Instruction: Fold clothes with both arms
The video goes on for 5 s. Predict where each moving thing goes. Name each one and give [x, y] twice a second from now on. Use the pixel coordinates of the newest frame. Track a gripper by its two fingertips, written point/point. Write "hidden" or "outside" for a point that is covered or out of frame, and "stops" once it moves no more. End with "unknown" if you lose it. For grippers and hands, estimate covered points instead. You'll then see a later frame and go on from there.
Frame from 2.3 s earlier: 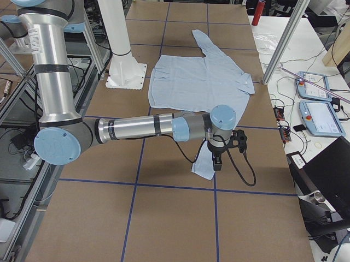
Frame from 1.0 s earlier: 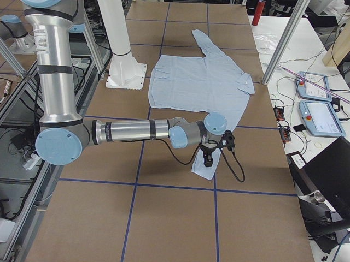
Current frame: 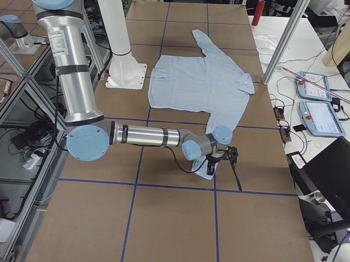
light blue shirt: [205, 91] [205, 91] [205, 91] [205, 91] [205, 91] [205, 90] [204, 87] [203, 84] [202, 82] stops
robot's right gripper: [210, 159]/[208, 173] [213, 165]/[212, 178] [213, 169]/[212, 181] [211, 175]/[211, 182] [214, 175]/[214, 176] [218, 159]/[218, 159] [221, 128]/[221, 129] [224, 91]/[224, 91] [225, 67]/[225, 67] [222, 58]/[222, 58] [221, 54]/[218, 60]

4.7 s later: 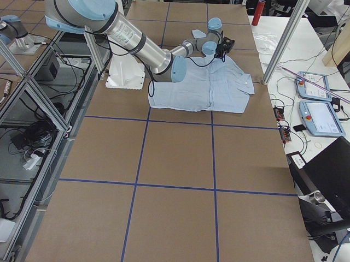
robot's left gripper: outside outside/[202, 0] [202, 15]/[200, 19] [199, 27]/[198, 30] [197, 30]/[197, 33] [197, 32]/[197, 32] [197, 31]/[197, 31] [210, 34]/[210, 34] [218, 54]/[219, 54] [215, 71]/[217, 71] [211, 70]/[217, 70]
robot's right gripper: [222, 58]/[221, 58] [221, 51]/[216, 59] [221, 47]/[214, 57] [221, 49]/[215, 59] [222, 50]/[216, 60] [222, 50]/[216, 60] [222, 52]/[215, 62] [225, 68]/[219, 80] [232, 88]/[228, 102] [232, 95]/[228, 109] [230, 96]/[225, 110]

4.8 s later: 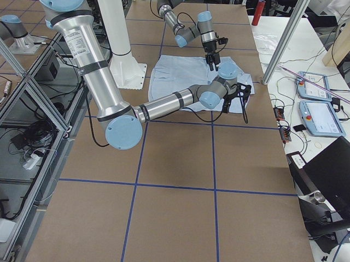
robot's left gripper: [213, 72]/[217, 72] [208, 64]/[213, 62] [203, 52]/[205, 50] [204, 46]/[205, 45] [202, 44]/[204, 44] [202, 45]/[204, 44] [202, 45]/[204, 44] [202, 45]/[204, 44] [195, 45]/[197, 44] [170, 49]/[173, 52] [163, 52]/[166, 56]
robot's right gripper: [231, 97]/[227, 111] [220, 91]/[215, 104] [200, 88]/[193, 99] [178, 89]/[170, 98] [172, 93]/[164, 102] [162, 98]/[154, 105] [160, 101]/[153, 108] [159, 105]/[155, 108] [157, 105]/[157, 106] stops

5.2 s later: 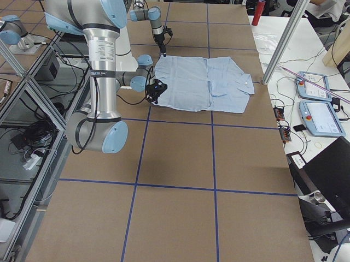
light blue shirt: [200, 84] [200, 84] [200, 84] [197, 82] [194, 79] [190, 77] [187, 76] [186, 75] [192, 79] [199, 83] [199, 84]
robot's left gripper: [162, 53]/[165, 57] [162, 55]/[164, 58] [161, 58]/[161, 58] [160, 55]/[160, 55] [157, 44]/[157, 44] [153, 36]/[153, 36] [149, 30]/[149, 30] [159, 22]/[159, 22] [179, 29]/[179, 29] [195, 38]/[195, 38] [208, 51]/[208, 51]
robot's right gripper: [157, 104]/[157, 104] [157, 104]/[156, 104] [157, 103]/[157, 103] [156, 98]/[156, 98] [149, 87]/[149, 87] [141, 79]/[141, 79] [139, 74]/[139, 74] [158, 66]/[158, 66] [184, 71]/[184, 71] [199, 83]/[199, 83] [210, 96]/[210, 96]

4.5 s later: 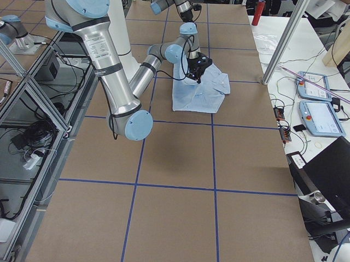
robot's left gripper: [196, 39]/[196, 39] [209, 52]/[209, 52] [215, 56]/[215, 56] [215, 57]/[215, 57] [216, 55]/[217, 56] [213, 47]/[216, 49] [212, 45]/[215, 46] [211, 43]/[214, 44] [210, 41]/[213, 43] stops
robot's right gripper: [199, 83]/[199, 83] [210, 96]/[210, 96] [217, 105]/[217, 105] [220, 106]/[220, 106] [223, 101]/[218, 105] [210, 93]/[200, 102] [194, 97]/[184, 105] [187, 103]/[177, 111] [184, 106]/[178, 110] [180, 107]/[180, 107] [169, 101]/[169, 101]

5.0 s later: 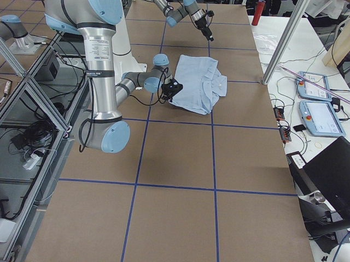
light blue shirt: [197, 84] [181, 87] [165, 90] [165, 91] [165, 91] [165, 91] [165, 90] [166, 90] [185, 81] [194, 79] [194, 79]
robot's left gripper: [209, 40]/[212, 41] [204, 39]/[208, 38] [195, 41]/[199, 41] [180, 50]/[184, 52] [175, 55]/[179, 58] [173, 59]/[177, 61] [173, 61]/[177, 63] [180, 61]/[180, 61] [212, 58]/[212, 58] [230, 59]/[231, 60] [215, 48]/[218, 49]
robot's right gripper: [171, 101]/[171, 101] [143, 94]/[143, 94] [127, 88]/[125, 90] [157, 79]/[147, 85] [177, 79]/[166, 88] [180, 86]/[170, 94] [180, 88]/[170, 96] [181, 91]/[171, 99] [182, 90]/[172, 98] [185, 83]/[175, 92] [182, 75]/[174, 84]

